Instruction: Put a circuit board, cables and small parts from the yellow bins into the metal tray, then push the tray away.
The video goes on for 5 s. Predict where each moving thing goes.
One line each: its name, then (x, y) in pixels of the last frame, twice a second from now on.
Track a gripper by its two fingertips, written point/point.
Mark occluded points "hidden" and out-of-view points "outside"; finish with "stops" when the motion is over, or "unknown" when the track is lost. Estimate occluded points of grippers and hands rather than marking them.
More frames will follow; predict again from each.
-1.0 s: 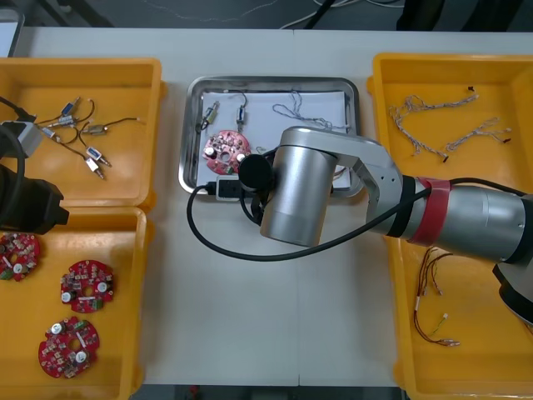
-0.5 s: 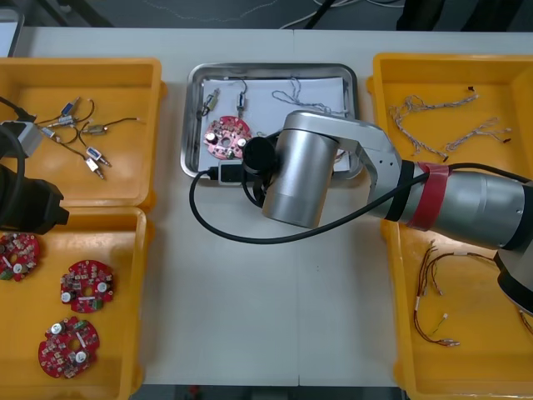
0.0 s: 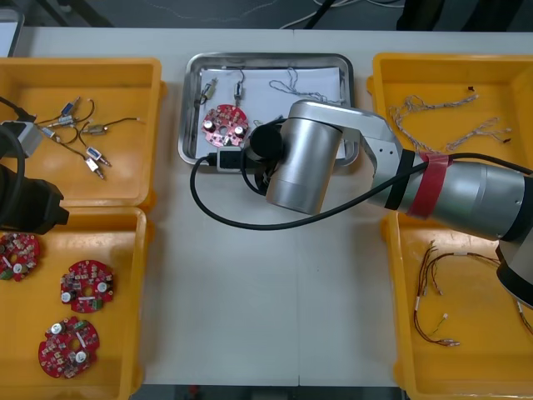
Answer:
metal tray: (269, 111) (266, 98) (266, 90) stops
robot's right gripper: (270, 166)/(270, 160) (268, 153)/(268, 147) (268, 144)/(268, 138) (269, 156)/(269, 131) (270, 159)/(270, 133) (273, 163)/(273, 135) (326, 157)/(337, 129) (408, 161)/(431, 140) (471, 170)/(501, 158) (492, 186)/(525, 183) (509, 204)/outside

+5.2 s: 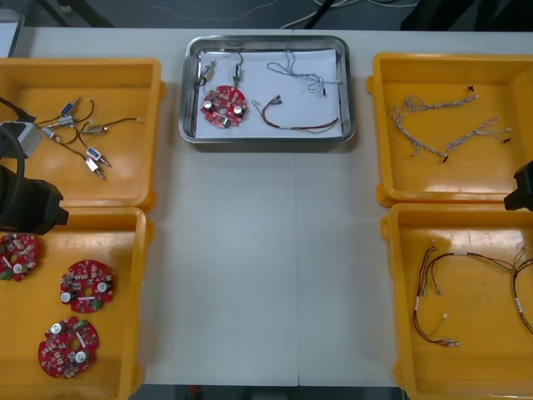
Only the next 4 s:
robot's right gripper: (506, 207)/outside (499, 227)/(531, 229) (499, 238)/(531, 240) stops

